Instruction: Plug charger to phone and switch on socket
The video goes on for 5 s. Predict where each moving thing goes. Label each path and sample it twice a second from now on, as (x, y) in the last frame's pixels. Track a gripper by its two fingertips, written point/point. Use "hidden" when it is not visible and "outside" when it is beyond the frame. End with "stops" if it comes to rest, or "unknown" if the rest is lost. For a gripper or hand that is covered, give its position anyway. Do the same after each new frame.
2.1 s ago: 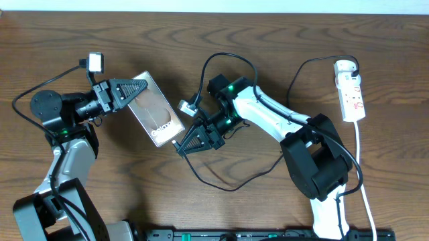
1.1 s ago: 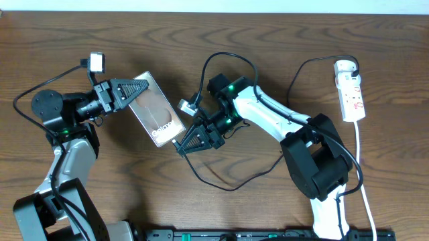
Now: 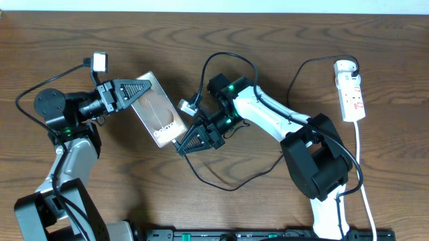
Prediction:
Galaxy smartphone: (158, 109) (158, 109) (158, 109) (158, 107) (157, 105) (157, 105) (155, 107) (145, 107) (143, 114) (141, 121) (137, 133)
black charging cable plug: (177, 145) (178, 143) (178, 143) (178, 141) (177, 138) (176, 138) (175, 141) (168, 139) (168, 140) (168, 141) (165, 149)
robot's left gripper: (149, 84)/(149, 84) (149, 83)/(149, 83) (149, 83)/(149, 83) (148, 81)/(148, 81) (147, 79)/(147, 79) (147, 80)/(147, 80) (146, 82)/(146, 82) (132, 81)/(132, 81) (128, 80)/(128, 80) (126, 102)/(127, 101) (118, 122)/(119, 121)
robot's right gripper: (179, 151)/(179, 151) (181, 148)/(181, 148) (181, 148)/(181, 148) (179, 145)/(179, 145) (177, 142)/(177, 142) (177, 142)/(177, 142) (180, 145)/(173, 136) (188, 130)/(184, 120) (213, 97)/(237, 96) (231, 70)/(264, 66) (224, 75)/(257, 69)

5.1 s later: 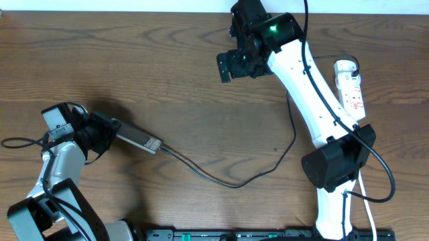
Galaxy smartphone: (136, 136) (140, 143) (143, 143) (145, 141) (147, 137) stops
black charging cable plug: (164, 151) (168, 154) (170, 155) (171, 155) stops
robot's left gripper: (118, 124)/(118, 123) (123, 133)/(123, 132) (124, 136)/(126, 132) (124, 139)/(127, 127) (122, 138)/(126, 122) (114, 89)/(132, 77) (150, 83)/(178, 80) stops
robot's right gripper: (223, 75)/(256, 70) (223, 75)/(256, 70) (222, 76)/(255, 70) (222, 76)/(255, 70) (222, 76)/(255, 70) (226, 74)/(259, 68) (287, 50)/(324, 51) (376, 42)/(416, 52) (355, 65)/(386, 68) (341, 76)/(369, 78) (335, 80)/(362, 84)

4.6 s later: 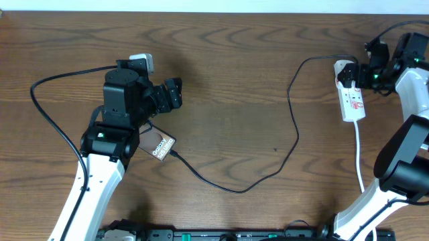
robot's right gripper: (340, 77)/(368, 78) (334, 80)/(361, 84) (334, 80)/(361, 84) (331, 82)/(358, 87) (330, 83)/(357, 87) (329, 82)/(356, 87) (330, 82)/(355, 87) (332, 81)/(354, 87) (331, 83)/(354, 89) (329, 87)/(355, 98) (368, 72)/(400, 92)

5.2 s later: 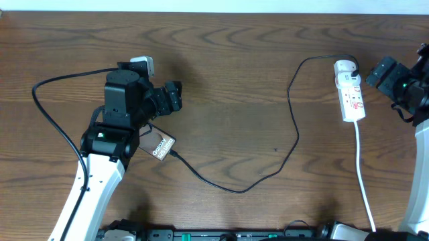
robot's left gripper: (152, 87)/(180, 84) (151, 87)/(180, 84) (115, 99)/(149, 97) (106, 122)/(138, 122) (114, 139)/(143, 135) stops
robot's right gripper: (373, 70)/(406, 92) (374, 70)/(406, 92) (374, 70)/(406, 92) (374, 70)/(406, 92) (374, 70)/(406, 92) (374, 70)/(406, 93) (374, 70)/(406, 93) (375, 65)/(407, 87) (335, 80)/(373, 85) (313, 130)/(345, 134) (316, 135)/(350, 139)

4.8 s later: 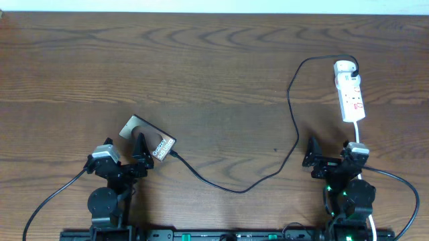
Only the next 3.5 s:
robot's right gripper: (313, 137)/(345, 142) (318, 134)/(351, 139) (318, 134)/(351, 139) (319, 134)/(354, 139) stops

